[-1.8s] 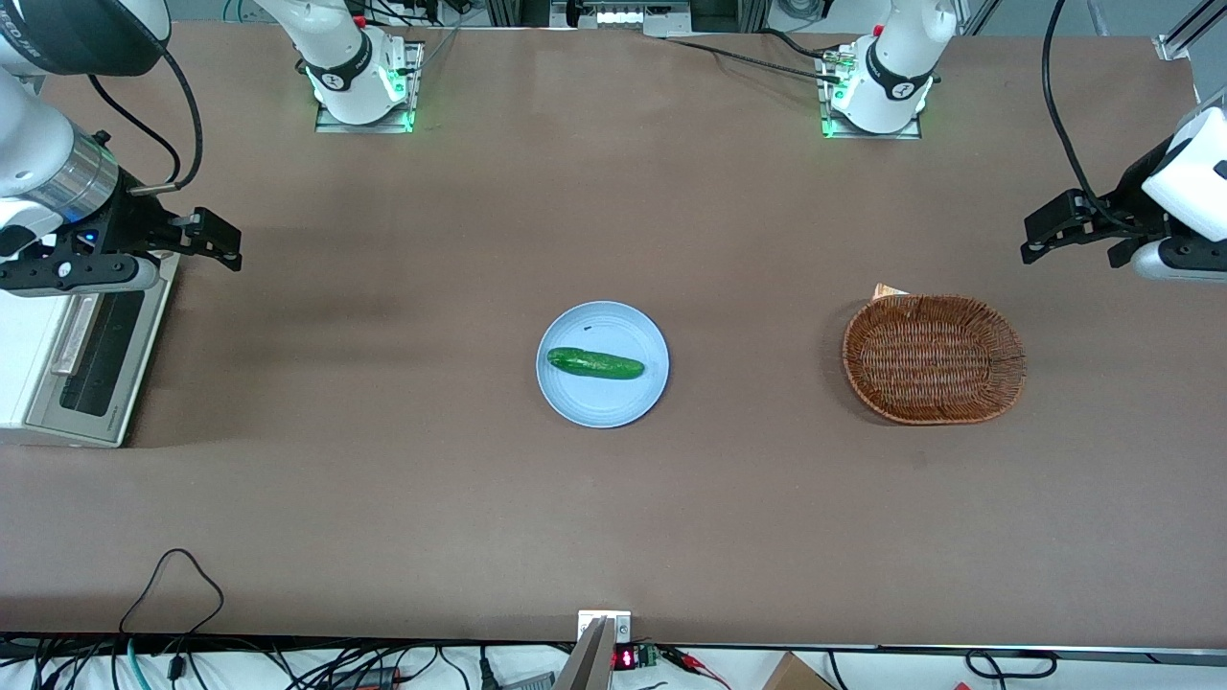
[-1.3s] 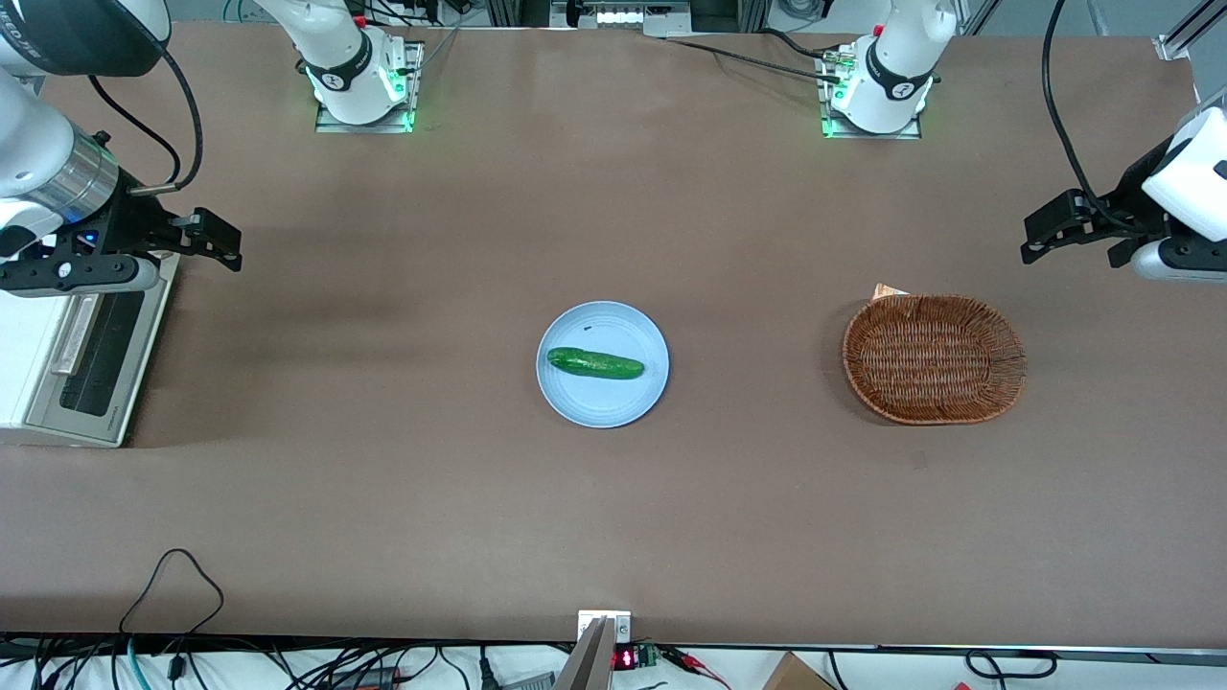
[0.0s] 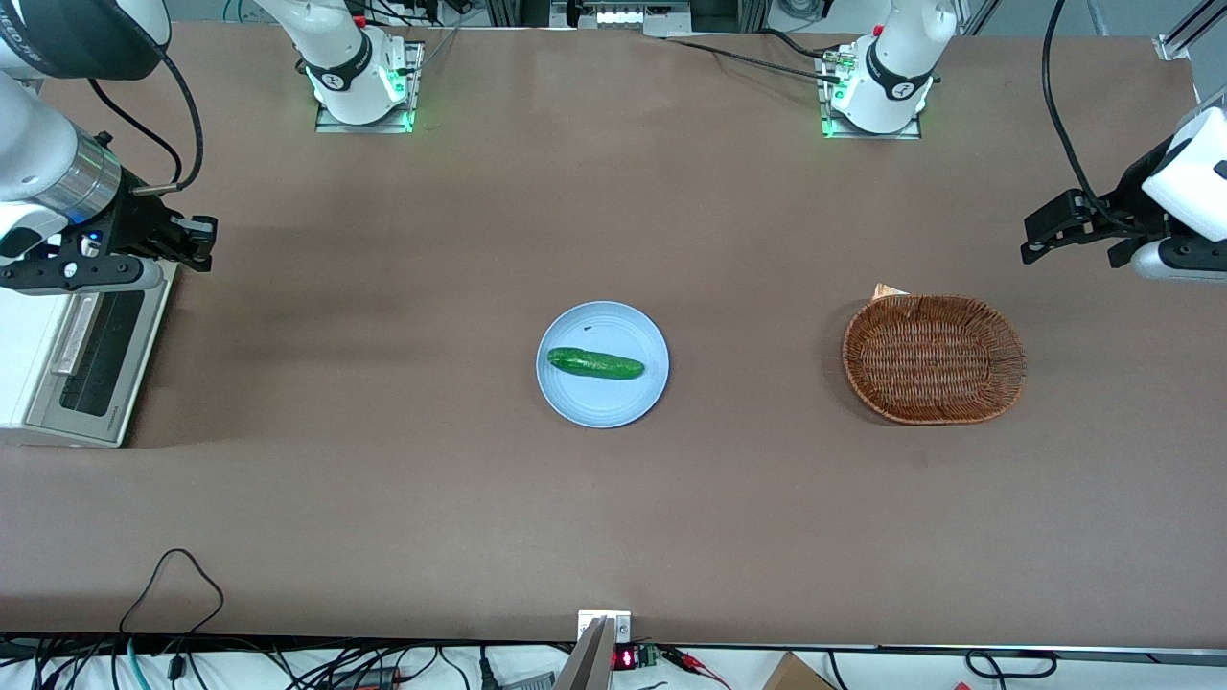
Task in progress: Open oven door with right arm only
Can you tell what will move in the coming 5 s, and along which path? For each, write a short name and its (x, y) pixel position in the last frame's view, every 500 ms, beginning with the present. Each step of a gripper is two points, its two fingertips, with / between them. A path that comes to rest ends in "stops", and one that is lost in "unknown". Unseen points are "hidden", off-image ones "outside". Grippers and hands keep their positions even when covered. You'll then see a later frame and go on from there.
oven door with glass window: (105, 353) (105, 353) (105, 353) (105, 353) (105, 353) (105, 353) (105, 353) (106, 353) (112, 351) (123, 351) (140, 351)
left gripper: (207, 264)/(201, 264) (201, 274)/(196, 274) (155, 311)/(149, 311) (125, 324)/(119, 324) (96, 337)/(90, 337) (85, 337)/(80, 337) (81, 337)/(76, 337) (85, 337)/(79, 337) (99, 336)/(93, 336) (126, 335)/(120, 335) (161, 338)/(155, 338)

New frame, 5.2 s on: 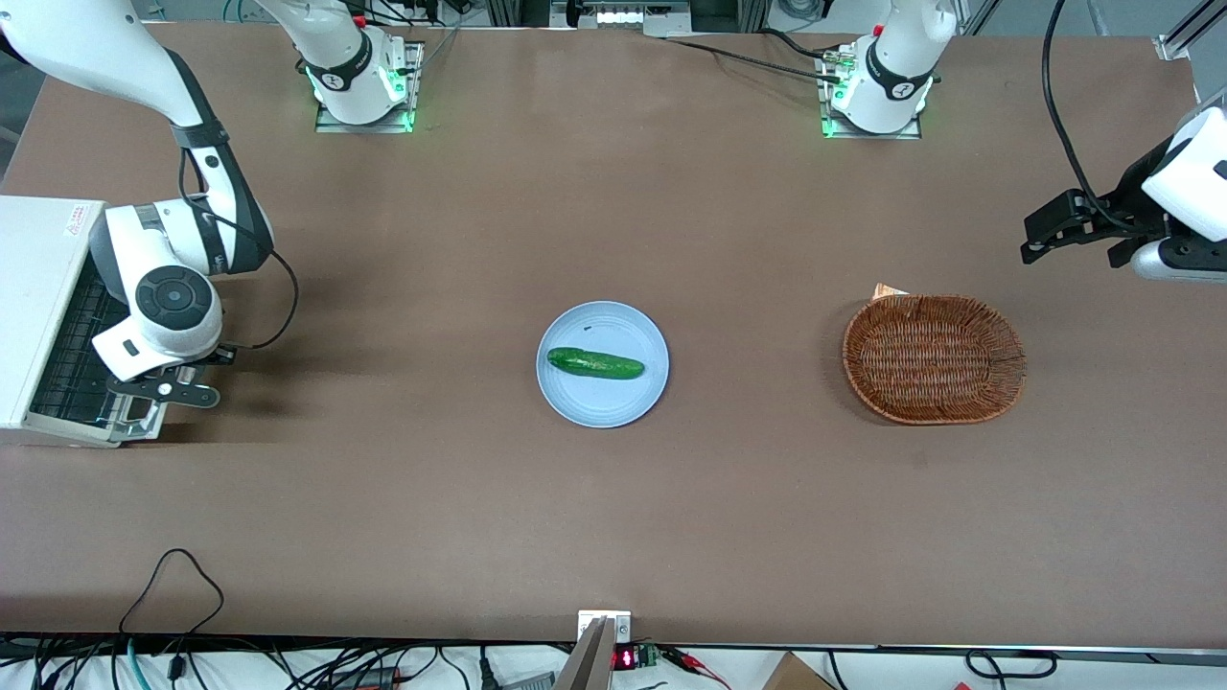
oven door with glass window: (146, 351) (163, 355) (176, 358) (184, 362) stops
left gripper: (173, 339)/(167, 339) (207, 347)/(201, 347) (228, 355)/(222, 355) (244, 359)/(238, 359) (263, 362)/(258, 362) (304, 364)/(298, 364) (295, 360)/(290, 360) (268, 327)/(262, 327) (234, 295)/(227, 295) (228, 275)/(199, 274) (229, 269)/(182, 266)

